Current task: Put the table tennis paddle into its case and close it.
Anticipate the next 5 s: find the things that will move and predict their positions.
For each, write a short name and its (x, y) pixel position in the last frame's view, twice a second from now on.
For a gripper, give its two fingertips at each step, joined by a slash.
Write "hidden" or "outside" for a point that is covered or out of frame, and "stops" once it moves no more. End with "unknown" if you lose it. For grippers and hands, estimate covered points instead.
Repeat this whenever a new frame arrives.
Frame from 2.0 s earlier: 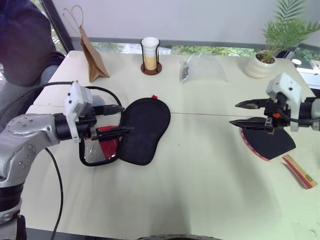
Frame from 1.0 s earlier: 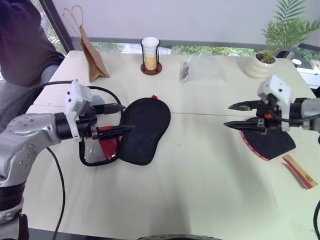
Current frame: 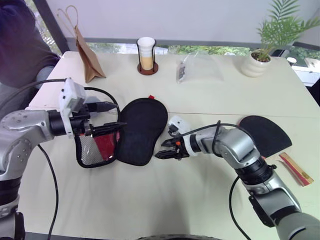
black and red paddle case: (119, 128) (115, 129) (129, 135) (166, 148) (175, 148) (180, 149) stops
table tennis paddle: (271, 145) (268, 144) (270, 145) (270, 145) (273, 147) (276, 148) (275, 148) (270, 148) (243, 112) (203, 128) (199, 133)
blue plush zipper charm: (90, 106) (87, 107) (98, 113) (128, 129) (136, 130) (141, 130) stops
left gripper: (118, 106)/(127, 124) (115, 111)/(125, 131) (116, 112)/(126, 131) (123, 112)/(131, 131) (131, 113)/(139, 132) (139, 114)/(144, 134) (144, 115)/(148, 136) (145, 117)/(149, 137) (145, 115)/(149, 136) (143, 117)/(147, 137) (143, 118)/(148, 138)
right gripper: (161, 145)/(154, 155) (149, 140)/(144, 148) (165, 141)/(163, 145) (213, 142)/(211, 146) (239, 124)/(232, 137) (269, 125)/(256, 143) (291, 150)/(274, 163) (288, 159)/(278, 165) (260, 127)/(253, 132) (217, 140)/(211, 143) (210, 143)/(205, 147)

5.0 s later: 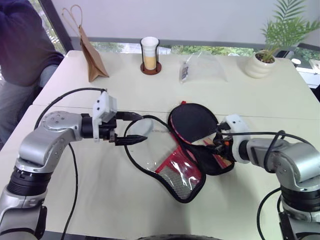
black and red paddle case: (180, 149) (185, 147) (190, 146) (196, 144) (199, 141) (201, 140) (201, 140) (202, 145) (203, 164) (204, 175) (201, 174)
table tennis paddle: (199, 133) (199, 134) (200, 134) (201, 134) (201, 134) (200, 134) (200, 134) (201, 140) (202, 157) (205, 167) (201, 166)
blue plush zipper charm: (141, 130) (141, 129) (142, 128) (143, 127) (142, 127) (142, 127) (142, 127) (145, 128) (150, 130) (154, 131) (150, 131)
left gripper: (143, 118)/(148, 138) (147, 115)/(153, 136) (153, 111)/(158, 133) (158, 107)/(164, 130) (174, 105)/(177, 126) (178, 102)/(179, 123) (162, 102)/(166, 125) (157, 100)/(163, 122) (158, 105)/(163, 127) (158, 113)/(160, 136) (150, 115)/(150, 137)
right gripper: (210, 143)/(205, 147) (222, 124)/(210, 138) (233, 108)/(220, 124) (245, 92)/(230, 111) (242, 114)/(228, 127) (234, 132)/(222, 140) (223, 138)/(214, 144) (216, 149)/(214, 152) (219, 172)/(216, 175) (234, 176)/(221, 184) (208, 128)/(199, 146)

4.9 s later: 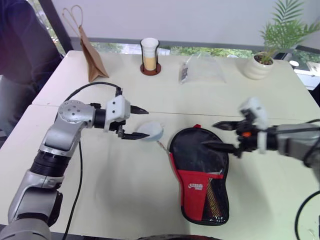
blue plush zipper charm: (150, 131) (150, 131) (153, 129) (174, 119) (199, 118) (216, 126) (222, 124) (222, 120) (222, 118) (222, 118) (231, 125)
left gripper: (149, 113)/(150, 136) (152, 122)/(152, 142) (154, 127)/(155, 135) (175, 116)/(176, 121) (200, 115)/(200, 119) (217, 121)/(216, 125) (211, 113)/(210, 130) (201, 131)/(196, 153) (201, 144)/(198, 167) (203, 148)/(201, 171) (205, 148)/(203, 171)
right gripper: (211, 125)/(202, 143) (195, 138)/(188, 158) (192, 141)/(185, 161) (192, 141)/(184, 161) (191, 140)/(183, 161) (189, 140)/(181, 161) (198, 144)/(190, 164) (231, 112)/(216, 131) (231, 107)/(216, 122) (223, 114)/(216, 120) (233, 124)/(228, 128)

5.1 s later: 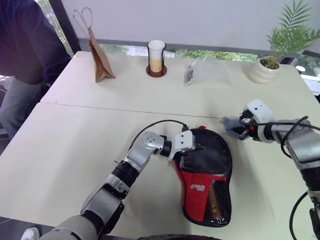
black and red paddle case: (203, 175) (202, 180) (199, 181) (199, 182) (200, 183) (201, 187) (198, 185) (189, 176) (187, 174) (190, 174) (193, 175)
table tennis paddle: (204, 168) (203, 173) (201, 173) (201, 175) (201, 175) (203, 180) (200, 178) (190, 169) (188, 166) (191, 167) (194, 167)
blue plush zipper charm: (234, 127) (249, 152) (244, 154) (248, 160) (250, 177) (256, 209) (245, 187) (223, 153) (220, 154) (228, 174) (235, 193)
left gripper: (206, 148)/(204, 172) (205, 147)/(204, 170) (203, 146)/(203, 170) (205, 146)/(203, 170) (205, 148)/(204, 170) (206, 149)/(206, 173) (203, 145)/(202, 169) (191, 133)/(193, 155) (191, 133)/(192, 154) (197, 137)/(197, 159) (204, 142)/(202, 164)
right gripper: (235, 125)/(231, 130) (247, 149)/(245, 155) (243, 149)/(242, 155) (244, 161)/(242, 166) (242, 176)/(239, 179) (249, 208)/(245, 211) (242, 185)/(238, 190) (223, 152)/(220, 155) (219, 153)/(216, 156) (225, 173)/(222, 176) (232, 193)/(228, 196)

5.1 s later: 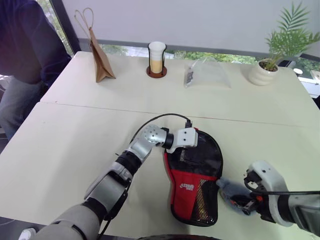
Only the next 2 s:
blue plush zipper charm: (237, 197) (236, 213) (242, 199) (243, 181) (243, 181)
left gripper: (205, 143)/(202, 164) (205, 143)/(202, 164) (204, 142)/(201, 163) (194, 132)/(191, 154) (164, 118)/(164, 141)
right gripper: (233, 197)/(230, 200) (237, 215)/(233, 218) (242, 195)/(236, 202) (236, 150)/(225, 170) (246, 124)/(239, 150)

